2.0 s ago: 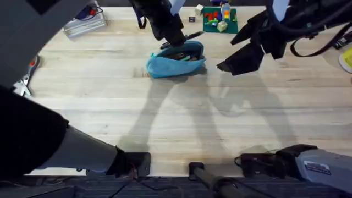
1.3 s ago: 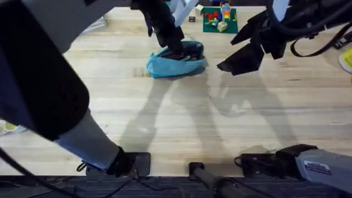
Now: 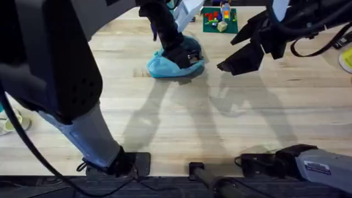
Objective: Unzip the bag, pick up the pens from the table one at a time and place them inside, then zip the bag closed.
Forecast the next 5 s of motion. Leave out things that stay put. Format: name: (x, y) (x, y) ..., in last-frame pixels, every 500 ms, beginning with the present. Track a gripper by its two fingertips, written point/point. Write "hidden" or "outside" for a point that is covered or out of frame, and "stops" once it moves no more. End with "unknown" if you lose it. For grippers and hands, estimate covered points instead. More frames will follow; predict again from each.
robot's left gripper: (178, 45)/(186, 64) (178, 40)/(187, 59) (176, 33)/(186, 53) (170, 17)/(183, 38) (143, 14)/(157, 43) (125, 22)/(143, 48) (121, 25)/(139, 50) (128, 38)/(141, 60) (130, 39)/(141, 59) (133, 47)/(141, 65) (132, 50)/(141, 68)

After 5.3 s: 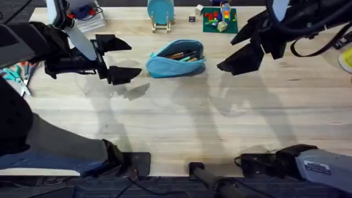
robot's right gripper: (219, 63)/(231, 42) (219, 63)/(231, 42) (218, 61)/(231, 40) (216, 56)/(231, 39) (217, 32)/(239, 17) (193, 24)/(216, 4) (160, 27)/(180, 5) (145, 32)/(164, 9) (143, 32)/(162, 10) (131, 35)/(151, 8) (135, 45)/(155, 24)

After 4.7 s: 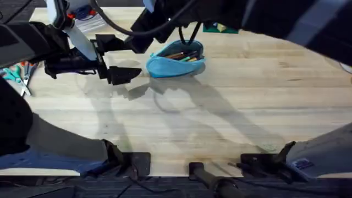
robot's right gripper: (133, 36)/(153, 11) (133, 44)/(154, 24) (141, 56)/(159, 39) (142, 55)/(161, 40) (141, 54)/(160, 38) (144, 56)/(163, 40) (143, 60)/(159, 46) (146, 60)/(158, 49) (148, 58)/(156, 51) (151, 55)/(151, 55) (149, 51)/(149, 51)

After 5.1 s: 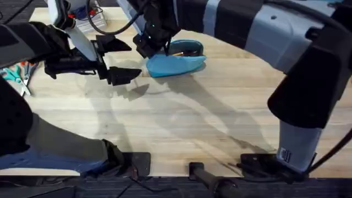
robot's left gripper: (131, 49)/(140, 68) (131, 49)/(140, 68) (131, 48)/(140, 67) (130, 46)/(139, 65) (143, 49)/(150, 68) (145, 48)/(152, 64) (147, 49)/(152, 63) (150, 56)/(150, 56) stops

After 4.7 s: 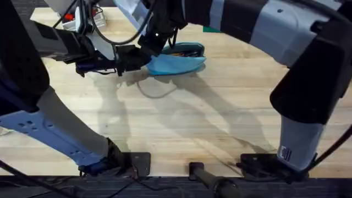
robot's right gripper: (146, 52)/(146, 52) (146, 52)/(146, 52) (153, 50)/(153, 49) (164, 49)/(164, 49) (173, 47)/(173, 47) (183, 46)/(183, 46) (193, 44)/(193, 44) (203, 43)/(203, 43) (210, 44)/(210, 44) (236, 40)/(236, 40) (235, 40)/(235, 40)

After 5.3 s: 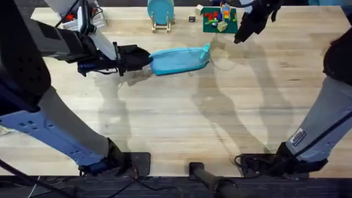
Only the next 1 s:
robot's left gripper: (151, 56)/(151, 56) (151, 55)/(152, 57) (147, 48)/(154, 65)
robot's right gripper: (235, 41)/(235, 40) (231, 49)/(239, 33) (228, 49)/(237, 32)

